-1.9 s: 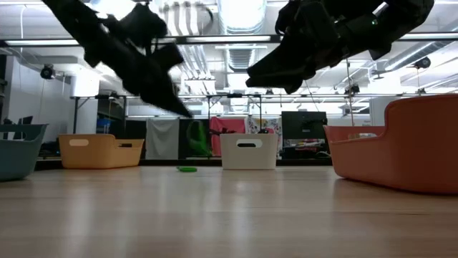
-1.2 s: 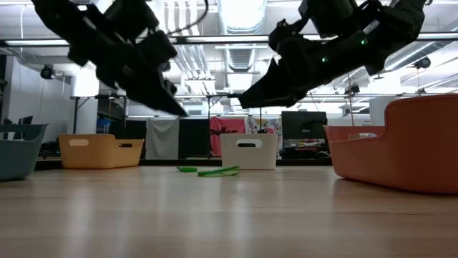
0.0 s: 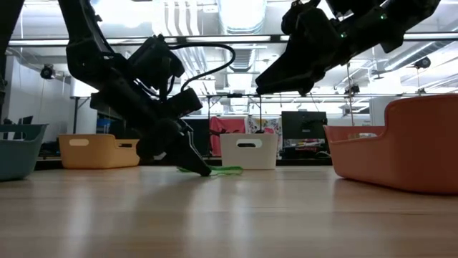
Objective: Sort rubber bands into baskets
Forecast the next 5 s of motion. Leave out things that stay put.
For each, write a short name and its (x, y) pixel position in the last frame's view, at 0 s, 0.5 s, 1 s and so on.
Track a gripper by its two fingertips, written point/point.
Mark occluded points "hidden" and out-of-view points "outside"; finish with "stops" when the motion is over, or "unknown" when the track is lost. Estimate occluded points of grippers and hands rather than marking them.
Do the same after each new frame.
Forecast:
green rubber band: (223, 171) (223, 127) (226, 123) (228, 120) hidden hidden hidden hidden hidden hidden hidden
robot's left gripper: (206, 175)/(206, 175) (218, 116)/(218, 116) (217, 102)/(217, 102) (212, 105)/(209, 104) (186, 103)/(184, 102) (183, 115)/(183, 114) (187, 149)/(188, 155) (186, 168)/(185, 173) (187, 166)/(187, 171) (186, 167)/(186, 167) (192, 128)/(192, 128)
robot's right gripper: (255, 84)/(257, 91) (236, 92)/(237, 95) (216, 118)/(219, 117) (227, 113)/(227, 113) (247, 104)/(247, 104) (249, 107)/(254, 110) (258, 79)/(260, 87) (274, 59)/(272, 71) (272, 60)/(270, 71) (271, 65)/(269, 75) (267, 79)/(266, 87)

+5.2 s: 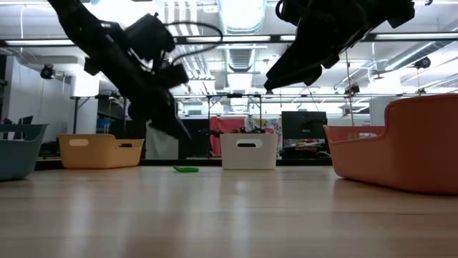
green rubber band: (186, 169) (186, 169) (186, 170) (186, 170) (187, 170) (188, 171) (198, 148) (198, 102) (197, 110) (199, 110) (217, 114)
robot's left gripper: (190, 139)/(190, 139) (185, 177)/(185, 180) (190, 162)/(190, 162) (185, 134)/(185, 134) (177, 170)/(175, 175) (176, 177)/(176, 177) (185, 136)/(185, 136) (187, 92)/(187, 92) (187, 91)/(187, 91) (182, 92)/(182, 92) (182, 96)/(177, 92)
robot's right gripper: (267, 79)/(265, 86) (267, 79)/(265, 86) (268, 80)/(266, 87) (257, 90)/(256, 96) (255, 86)/(254, 92) (255, 86)/(254, 92) (255, 86)/(254, 92) (238, 78)/(238, 85) (199, 90)/(204, 91) (195, 105)/(197, 104) (200, 108)/(200, 108)

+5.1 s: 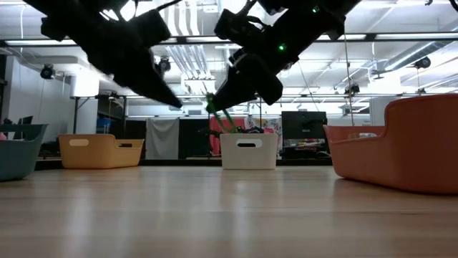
red rubber band: hidden hidden hidden hidden hidden hidden hidden hidden (49, 100) hidden (147, 10)
robot's left gripper: (181, 103)/(178, 100) (140, 119)/(136, 119) (126, 124)/(121, 122) (55, 128)/(40, 112) outside outside outside outside (102, 49)/(102, 49) outside outside
robot's right gripper: (205, 110)/(205, 110) (240, 103)/(240, 103) (248, 107)/(249, 108) (243, 100)/(248, 102) (246, 80)/(249, 87) (273, 22)/(274, 33) (291, 14)/(291, 26) (290, 18)/(291, 30) (286, 31)/(285, 41) (238, 34)/(238, 43) (163, 2)/(175, 24)

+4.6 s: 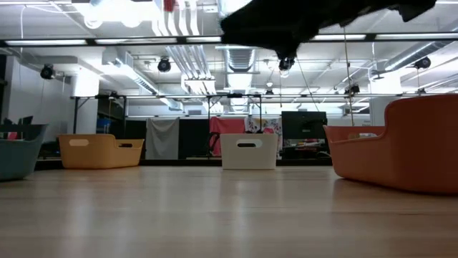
red rubber band: (169, 3) (141, 11) (150, 20) (198, 39) (272, 66) (347, 93) hidden hidden hidden hidden hidden
robot's left gripper: outside outside outside outside (151, 7)/outside (149, 7)/outside (149, 8)/outside outside (189, 9)/outside outside (104, 10)/outside
robot's right gripper: (224, 31)/(226, 40) (148, 1)/(164, 25) (129, 4)/(147, 25) (142, 24)/(142, 24) (245, 81)/(245, 81) (353, 100)/(353, 100) (373, 106)/(373, 104) (285, 63)/(288, 73) (247, 20)/(242, 28) (325, 13)/(314, 23) (357, 13)/(344, 23)

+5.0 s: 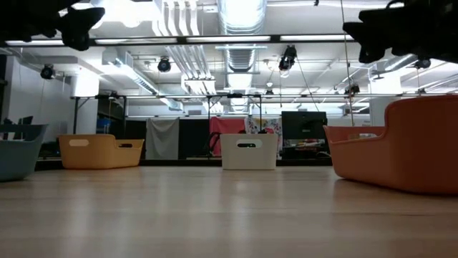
robot's left gripper: (104, 10)/outside (113, 44)/(97, 32) (115, 63)/(100, 52) (116, 56)/(101, 44) (116, 58)/(102, 47) (116, 59)/(102, 48) (117, 60)/(102, 50) (118, 66)/(103, 56) (119, 69)/(104, 60) stops
robot's right gripper: (357, 13)/(344, 23) (363, 18)/(349, 27) (362, 45)/(348, 52) (364, 61)/(350, 70) (364, 61)/(349, 69) (379, 75)/(363, 86) (383, 56)/(369, 72) (448, 20)/(412, 44) outside outside outside

